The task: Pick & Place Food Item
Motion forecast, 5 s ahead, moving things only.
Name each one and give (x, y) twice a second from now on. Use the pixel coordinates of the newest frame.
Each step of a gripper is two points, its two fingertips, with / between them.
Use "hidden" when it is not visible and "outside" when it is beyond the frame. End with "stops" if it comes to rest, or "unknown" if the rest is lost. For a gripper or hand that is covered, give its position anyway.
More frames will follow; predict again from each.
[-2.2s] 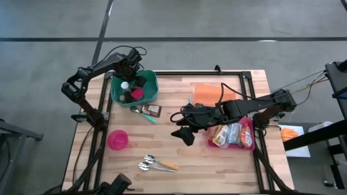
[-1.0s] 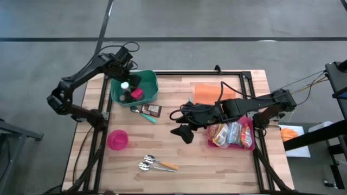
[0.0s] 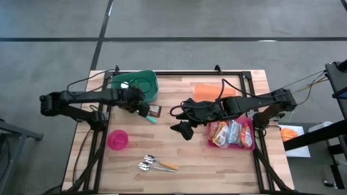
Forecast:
robot's left gripper: (137, 110)/(145, 112) (141, 110)/(146, 112) (141, 111)/(145, 112) (148, 123)/(150, 127) (150, 143)/(148, 148) (153, 147)/(149, 158) (159, 149)/(155, 162) (163, 159)/(158, 170) (159, 157)/(156, 165) (159, 158)/(158, 161) (159, 159)/(159, 159)
robot's right gripper: (171, 128)/(176, 118) (171, 128)/(176, 119) (171, 128)/(176, 119) (171, 128)/(176, 119) (171, 128)/(176, 118) (173, 128)/(178, 118) (189, 113)/(195, 105) (197, 115)/(202, 105) (198, 119)/(203, 109) stops

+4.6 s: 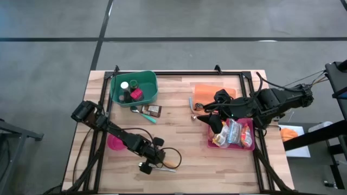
orange-handled spoon: (159, 161) (159, 160) (162, 153) (165, 145) (167, 140) (168, 139) (168, 138) (168, 138) (169, 137) (170, 135) (171, 132)
robot's left gripper: (160, 158)/(159, 160) (159, 159)/(159, 159) (158, 153)/(158, 153) (163, 144)/(163, 144) (165, 142)/(165, 142) (166, 140)/(166, 140) (167, 140)/(167, 140) (167, 139)/(167, 139) (169, 137)/(168, 138) (172, 131)/(170, 133) (173, 125)/(171, 127)
robot's right gripper: (197, 118)/(203, 108) (197, 118)/(203, 108) (195, 131)/(198, 118) (183, 141)/(182, 125) (181, 141)/(178, 129) (181, 139)/(180, 135) (181, 139)/(180, 136) (180, 136)/(180, 136) (180, 135)/(180, 134) stops

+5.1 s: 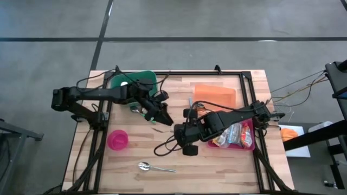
orange-handled spoon: (171, 132) (182, 119) (198, 104) (209, 103) (213, 104) (210, 106) (209, 107) stops
robot's left gripper: (173, 124)/(171, 126) (169, 112)/(165, 114) (158, 102)/(155, 105) (154, 102)/(152, 105) (153, 102)/(152, 106) (153, 103)/(151, 106) (153, 103)/(151, 107) (153, 103)/(151, 106) (153, 103)/(151, 107) (150, 106)/(150, 110) (148, 109)/(148, 112)
robot's right gripper: (181, 132)/(181, 132) (188, 120)/(188, 119) (205, 108)/(205, 108) (214, 108)/(214, 108) (218, 108)/(218, 108) (214, 111)/(215, 111) (214, 111)/(214, 110) (214, 113)/(215, 113) (215, 114)/(216, 112) (215, 114)/(216, 112) (214, 111)/(216, 109)

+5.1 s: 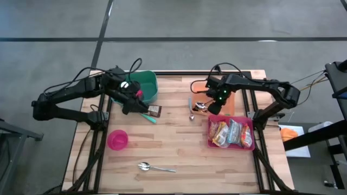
robot's left gripper: (148, 109)/(148, 112) (146, 112)/(146, 116) (147, 113)/(146, 118) (146, 116)/(145, 121) (146, 123)/(145, 129) (148, 136)/(147, 144) (150, 145)/(147, 153) (153, 160)/(150, 168) (152, 166)/(151, 172) (154, 163)/(152, 172) (154, 165)/(153, 170)
robot's right gripper: (214, 111)/(215, 109) (211, 105)/(213, 103) (202, 106)/(203, 104) (198, 111)/(200, 108) (194, 126)/(197, 119) (190, 130)/(191, 122) (188, 132)/(191, 123) (190, 143)/(191, 132) (192, 148)/(194, 135) stops

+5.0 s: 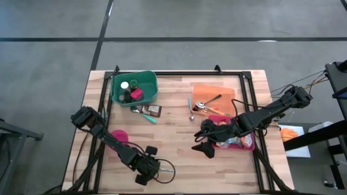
silver metal spoon: (155, 167) (153, 165) (172, 142) (174, 136) (172, 135) (173, 135) (174, 135) (175, 134) (177, 133) (180, 128) (187, 119)
robot's left gripper: (154, 165)/(153, 170) (154, 164)/(154, 164) (171, 144)/(171, 144) (174, 138)/(174, 138) (173, 137)/(173, 137) (174, 137)/(174, 137) (174, 137)/(174, 137) (176, 136)/(176, 136) (178, 134)/(178, 135) (180, 130)/(179, 131) (168, 102)/(165, 105)
robot's right gripper: (191, 148)/(194, 136) (195, 153)/(196, 140) (201, 142)/(199, 125) (194, 140)/(190, 123) (188, 140)/(184, 124) (188, 139)/(185, 125) (187, 134)/(186, 129) (187, 132)/(187, 131) (188, 133)/(188, 132) (188, 132)/(188, 132) (197, 119)/(197, 119)

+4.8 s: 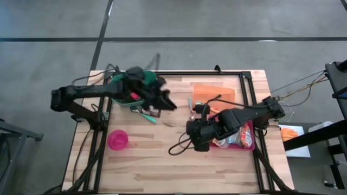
silver metal spoon: (182, 126) (196, 108) (209, 95) (213, 101) (209, 106) stops
robot's left gripper: (177, 111)/(175, 112) (157, 100)/(156, 103) (151, 104)/(150, 107) stops
robot's right gripper: (191, 127)/(191, 127) (208, 104)/(208, 104) (214, 102)/(215, 102) (219, 104)/(219, 104) (216, 108)/(216, 108) (216, 108)/(216, 108) (215, 110)/(216, 108) (216, 111)/(218, 107) (206, 105)/(208, 101) (189, 111)/(189, 111) (192, 113)/(192, 113)

